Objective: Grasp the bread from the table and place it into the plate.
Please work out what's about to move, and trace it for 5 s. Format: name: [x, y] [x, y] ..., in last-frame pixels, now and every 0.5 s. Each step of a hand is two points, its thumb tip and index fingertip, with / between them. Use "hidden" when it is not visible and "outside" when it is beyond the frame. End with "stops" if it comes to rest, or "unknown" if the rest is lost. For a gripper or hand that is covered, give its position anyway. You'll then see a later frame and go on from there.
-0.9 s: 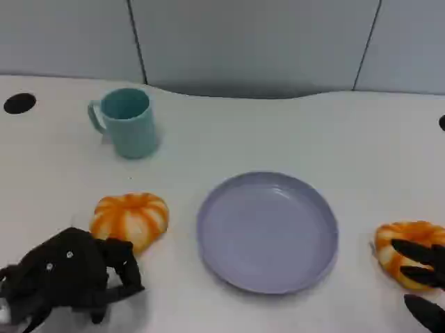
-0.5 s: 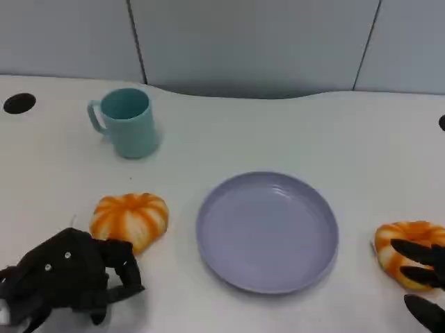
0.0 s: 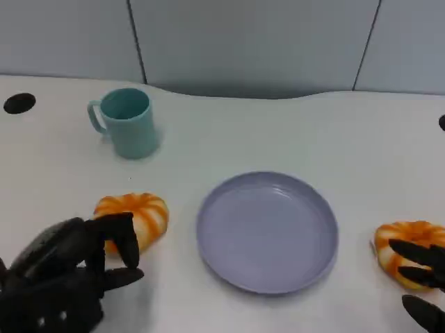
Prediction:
orange striped round bread: [129, 223] [129, 223] [129, 223] [129, 223] [129, 222] [132, 210] [134, 217] [142, 186] [195, 166] [263, 183] [271, 202]
left robot hand: [143, 274]/[133, 266] [129, 272]/[156, 216] [120, 263]/[164, 176] [116, 250]/[159, 185] [117, 248]/[157, 195] [124, 239]/[156, 183] [126, 239]/[148, 194] [136, 213]/[155, 161] [188, 197]/[206, 146] [249, 211]/[275, 170] [255, 227]/[288, 195]
right robot hand: [403, 297]/[389, 241] [397, 296]/[384, 241] [396, 293]/[382, 239] [396, 296]/[383, 241] [397, 296]/[384, 241] [400, 292]/[387, 236] [403, 293]/[389, 236] [402, 292]/[389, 235] [397, 291]/[384, 234] [391, 293]/[379, 237] [389, 296]/[376, 239]

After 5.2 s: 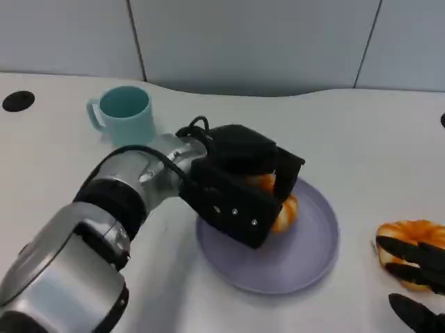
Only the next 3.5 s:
orange striped round bread: [260, 205] [249, 218] [241, 229] stops
left robot hand: [247, 229]/[280, 200] [238, 224]/[283, 187] [219, 217]/[274, 168] [162, 196]/[210, 128] [146, 212]/[173, 166] [148, 267]/[142, 252] [152, 281]/[139, 271] [154, 280]/[140, 272]
right robot hand: [389, 296]/[376, 239] [389, 296]/[377, 238] [390, 296]/[378, 238] [391, 296]/[379, 238] [391, 295]/[379, 238] [396, 294]/[383, 237] [403, 292]/[390, 238] [405, 293]/[392, 239]

